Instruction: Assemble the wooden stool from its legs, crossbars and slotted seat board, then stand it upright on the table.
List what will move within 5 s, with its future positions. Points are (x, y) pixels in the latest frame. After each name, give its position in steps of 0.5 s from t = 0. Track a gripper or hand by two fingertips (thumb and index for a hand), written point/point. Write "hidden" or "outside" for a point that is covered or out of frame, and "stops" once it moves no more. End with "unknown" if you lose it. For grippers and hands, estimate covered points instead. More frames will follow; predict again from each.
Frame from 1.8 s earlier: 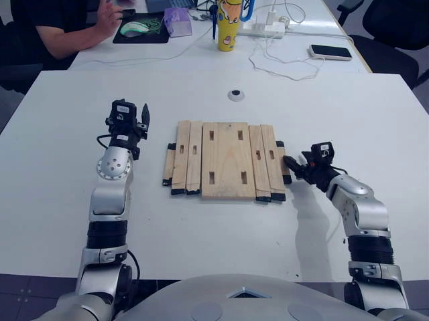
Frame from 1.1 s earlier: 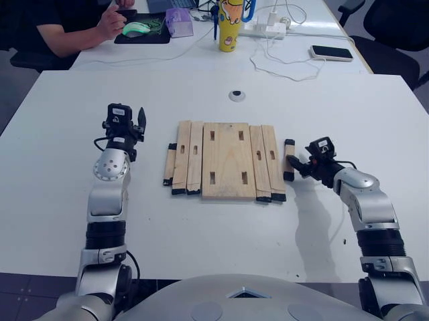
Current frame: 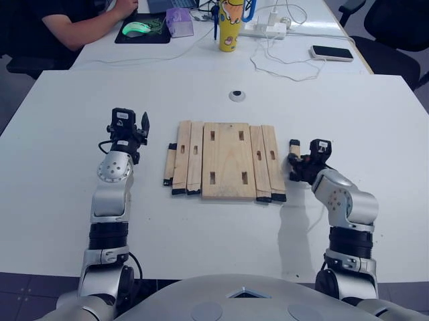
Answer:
short wooden crossbar with black ends: (295, 160) (269, 146) (244, 133) (223, 122) (223, 122) (210, 125) (194, 127) (182, 130) (179, 134) (182, 137) hidden
left gripper: (116, 111)/(145, 111) (155, 104)/(168, 107) (193, 98)/(191, 102) (223, 94)/(210, 99) (219, 101)/(209, 98) (203, 104)/(193, 100) (183, 106)/(174, 103) (169, 110)/(160, 107) (166, 115)/(157, 113) (171, 117)/(162, 115) (182, 115)/(175, 112)
right gripper: (289, 156)/(303, 156) (264, 146)/(277, 143) (238, 136)/(250, 130) (217, 127)/(229, 119) (215, 125)/(226, 117) (224, 129)/(235, 120) (235, 133)/(247, 125) (241, 132)/(254, 124) (242, 131)/(255, 123) (240, 129)/(252, 122) (237, 130)/(249, 122)

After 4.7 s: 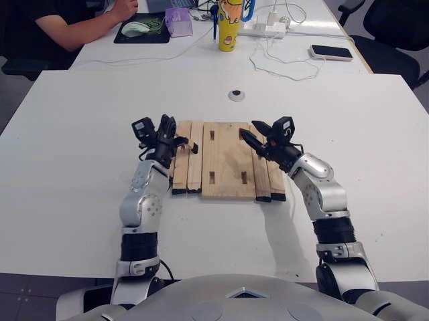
short wooden crossbar with black ends: (182, 138) hidden (187, 136) (188, 135) (189, 134) (190, 133) (190, 133) (190, 133) (186, 133) stops
left gripper: (173, 117)/(164, 115) (188, 114)/(183, 110) (190, 118)/(185, 113) (193, 106)/(188, 102) (195, 83)/(191, 81) (200, 64)/(196, 64) (208, 53)/(204, 52) (217, 41)/(212, 41) (204, 62)/(199, 61) (193, 28)/(187, 27) (194, 58)/(189, 58)
right gripper: (239, 128)/(251, 121) (235, 130)/(247, 123) (236, 133)/(249, 126) (236, 135)/(248, 129) (234, 137)/(246, 130) (232, 137)/(245, 131) (231, 136)/(244, 130) (231, 135)/(243, 129) stops

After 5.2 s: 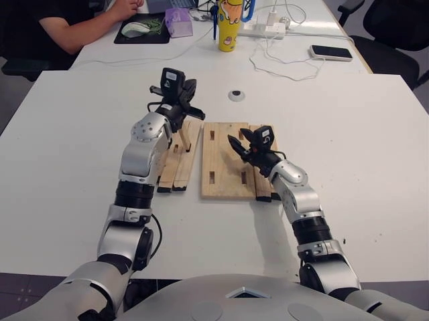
short wooden crossbar with black ends: (184, 133) (190, 134) (190, 134) (190, 134) (189, 134) (186, 133) (182, 133) (182, 132) (183, 132) (180, 116) (178, 73)
long slotted wooden leg: (188, 156) (189, 156) (189, 156) (189, 156) (189, 156) (188, 156) (188, 155) (187, 155) (187, 156) (188, 137) (204, 92)
left gripper: (196, 80)/(192, 80) (143, 84)/(139, 84) (179, 123)/(175, 122) (181, 131)/(174, 129) (201, 158)/(185, 154) (199, 161)/(182, 156) (197, 165)/(179, 158) (195, 167)/(178, 161) (192, 170)/(178, 165) (192, 156)/(178, 153) (200, 125)/(185, 120)
right gripper: (227, 134)/(240, 128) (228, 136)/(241, 129) (228, 135)/(241, 129) (229, 136)/(241, 130) (232, 139)/(244, 133) (231, 140)/(244, 134) (231, 141)/(243, 135) (231, 140)/(244, 135) (231, 139)/(244, 134) (234, 137)/(247, 132) (248, 109)/(258, 108)
human hand on the left: (135, 1)/(141, 3) (135, 1)/(141, 3) (131, 2)/(136, 5) (114, 7)/(117, 14) (114, 7)/(117, 14) stops

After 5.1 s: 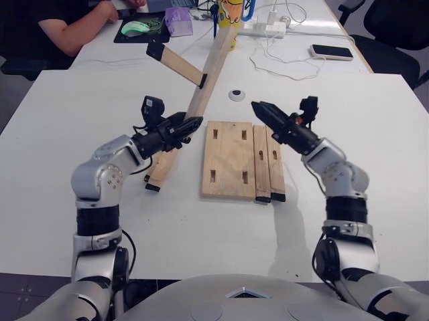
short wooden crossbar with black ends: (177, 64) (199, 64) (206, 79) (213, 92) (216, 100) (240, 105) (265, 99) (285, 78) (268, 95) (252, 111) (241, 120)
long slotted wooden leg: (208, 82) (239, 88) (245, 106) (250, 122) (251, 131) (273, 132) (297, 124) (314, 106) (300, 114) (286, 123) (276, 126)
slotted wooden seat board: (229, 160) (229, 160) (229, 160) (229, 160) (229, 160) (229, 160) (229, 160) (229, 160) (227, 155) (226, 151) (225, 149)
left gripper: (202, 118)/(186, 112) (217, 129)/(204, 119) (219, 145)/(207, 132) (220, 159)/(210, 144) (219, 166)/(211, 151) (210, 173)/(202, 156) (213, 185)/(207, 164) (237, 204)/(240, 178) (235, 196)/(235, 171) (233, 188)/(230, 163) (232, 185)/(229, 160)
right gripper: (251, 102)/(260, 102) (248, 98)/(254, 95) (263, 94)/(256, 94) (275, 93)/(258, 95) (270, 105)/(260, 104) (289, 108)/(282, 106) (313, 101)/(307, 99) (333, 82)/(328, 82) (313, 95)/(309, 90) (292, 107)/(291, 99) (278, 114)/(278, 102)

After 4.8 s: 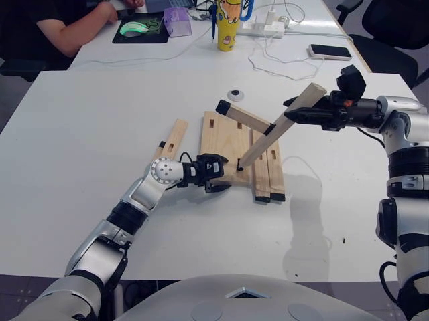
short wooden crossbar with black ends: (245, 118) (234, 122) (228, 139) (224, 137) (224, 138) (223, 139) (222, 141) (222, 142) (222, 142) (222, 141) (223, 138)
long slotted wooden leg: (280, 127) (271, 124) (267, 137) (262, 134) (263, 137) (262, 138) (262, 140) (261, 141) (261, 141) (262, 140) (262, 137)
right gripper: (284, 114)/(283, 103) (270, 114)/(269, 100) (262, 138)/(262, 120) (256, 130)/(256, 114) (256, 135)/(257, 119) (252, 145)/(256, 129) (248, 155)/(255, 140) (253, 136)/(262, 124) (272, 75)/(279, 70) (305, 33)/(312, 32) (360, 21)/(368, 19)
human hand on the left: (113, 11)/(117, 19) (114, 11)/(117, 19) (117, 9)/(120, 17) (124, 4)/(127, 12) (127, 3)/(131, 9) (128, 2)/(132, 9) (129, 2)/(133, 9) (130, 2)/(134, 9) outside outside (106, 1)/(109, 7)

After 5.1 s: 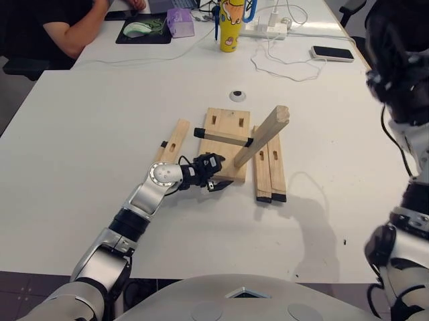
long slotted wooden leg: (262, 136) (261, 136) (260, 136) (259, 135) (259, 132) (259, 128) stops
slotted wooden seat board: (225, 144) (224, 144) (223, 144) (222, 143) (221, 142) (220, 141) stops
left gripper: (234, 181)/(225, 159) (233, 180)/(225, 158) (233, 180)/(224, 158) (230, 181)/(221, 159) (219, 189)/(211, 165) (208, 197)/(201, 172) (204, 206)/(197, 181) (210, 212)/(201, 188) (214, 210)/(204, 186) stops
right gripper: (371, 19)/(379, 16) (320, 77)/(327, 74) (270, 136)/(274, 133) (229, 183)/(231, 179) (230, 183)/(232, 180) (230, 183)/(232, 180) (250, 188)/(252, 185) (268, 176)/(277, 174) (254, 173)/(270, 171) (249, 174)/(267, 173) (252, 174)/(271, 174)
human hand on the left: (106, 1)/(109, 7) (105, 1)/(107, 7) (104, 1)/(106, 7) (104, 1)/(106, 7) (108, 1)/(111, 6) (113, 1)/(116, 6) (115, 2)/(118, 7) (118, 2)/(122, 8) stops

